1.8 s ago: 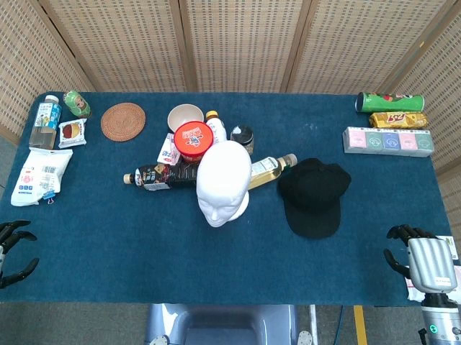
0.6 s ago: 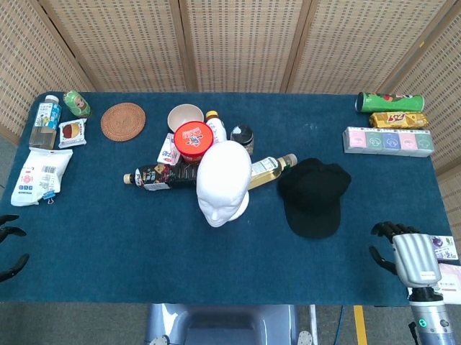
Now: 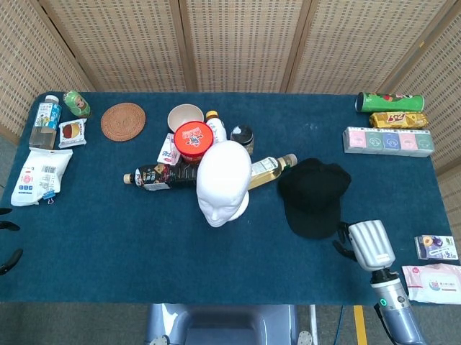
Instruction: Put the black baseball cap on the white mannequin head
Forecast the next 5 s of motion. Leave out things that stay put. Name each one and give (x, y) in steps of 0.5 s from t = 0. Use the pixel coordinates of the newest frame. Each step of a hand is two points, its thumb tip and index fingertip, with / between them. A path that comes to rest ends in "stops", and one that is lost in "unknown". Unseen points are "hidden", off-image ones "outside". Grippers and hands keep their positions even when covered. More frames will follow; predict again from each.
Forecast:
black baseball cap: (313, 196) (313, 196) (313, 196) (313, 196) (313, 194) (312, 188) (309, 177) (311, 166) (313, 158) (320, 155) (321, 154)
left robot hand: (22, 249)/(19, 229) (26, 246)/(24, 225) (24, 247)/(22, 226) (20, 248)/(18, 227) (15, 248)/(13, 228) (13, 249)/(10, 229) (10, 250)/(6, 230) (7, 251)/(3, 230) (5, 252)/(1, 231) outside (17, 249)/(14, 229)
right robot hand: (334, 241)/(343, 241) (318, 242)/(326, 239) (317, 241)/(322, 238) (316, 238)/(319, 236) (317, 232)/(318, 229) (318, 225)/(319, 221) (314, 210)/(315, 204) (310, 191)/(309, 181) (307, 178)/(307, 170) (318, 174)/(318, 166) (326, 173)/(330, 165)

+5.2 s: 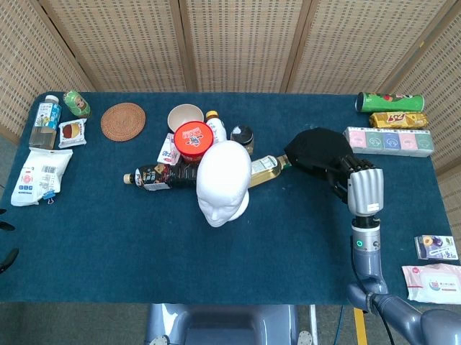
black baseball cap: (321, 154) (328, 129) (300, 114) (254, 114) (228, 134) (225, 149) (224, 167) (222, 181) (225, 181) stops
left robot hand: (17, 249)/(14, 229) (21, 251)/(19, 230) (24, 253)/(22, 232) (19, 255)/(17, 235) (14, 257)/(11, 236) (17, 257)/(14, 236) (19, 256)/(18, 236) (19, 258)/(17, 238) stops
right robot hand: (329, 173)/(335, 165) (341, 157)/(348, 146) (321, 144)/(325, 134) (273, 144)/(274, 132) (240, 161)/(238, 152) (234, 183)/(231, 175) (230, 206)/(225, 198) (225, 221)/(218, 217) (225, 221)/(218, 217) (227, 219)/(212, 203) (268, 211)/(249, 184)

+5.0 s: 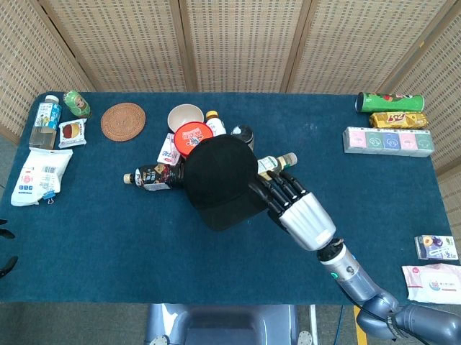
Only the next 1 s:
right robot hand: (268, 211)/(249, 184) (331, 204)/(324, 170) (378, 224)/(386, 227)

